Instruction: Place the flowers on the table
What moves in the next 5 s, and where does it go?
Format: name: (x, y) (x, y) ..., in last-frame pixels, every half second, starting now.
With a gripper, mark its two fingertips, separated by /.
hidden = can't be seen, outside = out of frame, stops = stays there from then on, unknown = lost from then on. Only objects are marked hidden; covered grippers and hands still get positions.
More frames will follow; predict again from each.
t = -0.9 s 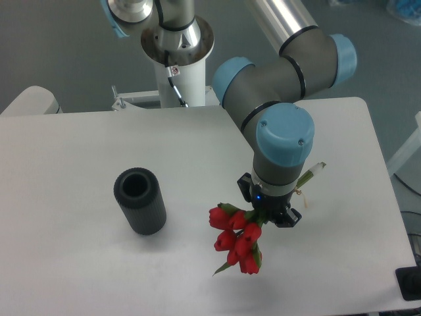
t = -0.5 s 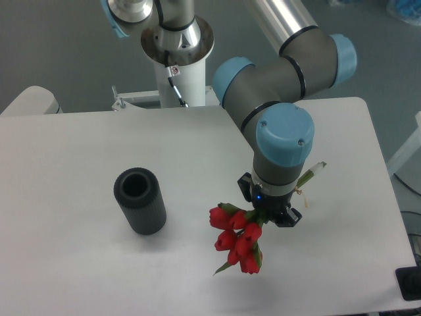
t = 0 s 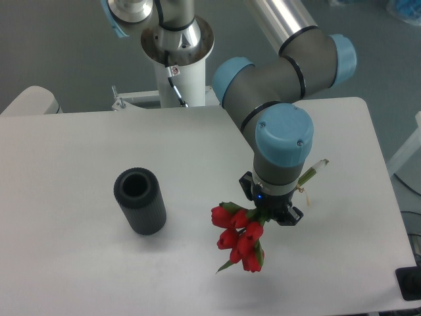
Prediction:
red tulip bouquet: (254, 224) (249, 218) (240, 202) (229, 187) (223, 183) (226, 189) (228, 192) (228, 193) (222, 198) (220, 202) (221, 202)
gripper: (270, 218)/(263, 213) (266, 214)/(259, 210) (249, 191)/(244, 189) (234, 177)/(230, 176) (225, 170)/(221, 168) (233, 184)/(226, 183) (235, 185)/(228, 183) (236, 184)/(225, 181) (253, 186)/(219, 176) (280, 197)/(245, 183) (285, 206)/(252, 187)

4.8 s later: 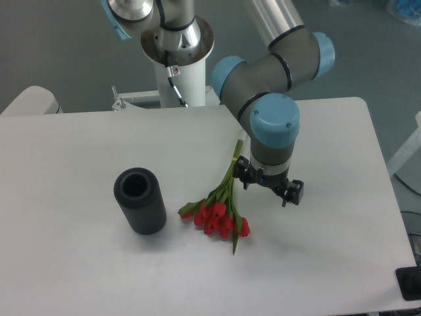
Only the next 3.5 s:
gripper: (285, 203)/(249, 187) (285, 209)/(253, 188) (286, 216)/(253, 195) (288, 218)/(255, 197) (288, 219)/(255, 197) (289, 232)/(261, 205) (288, 237)/(265, 207) (288, 236)/(265, 206)

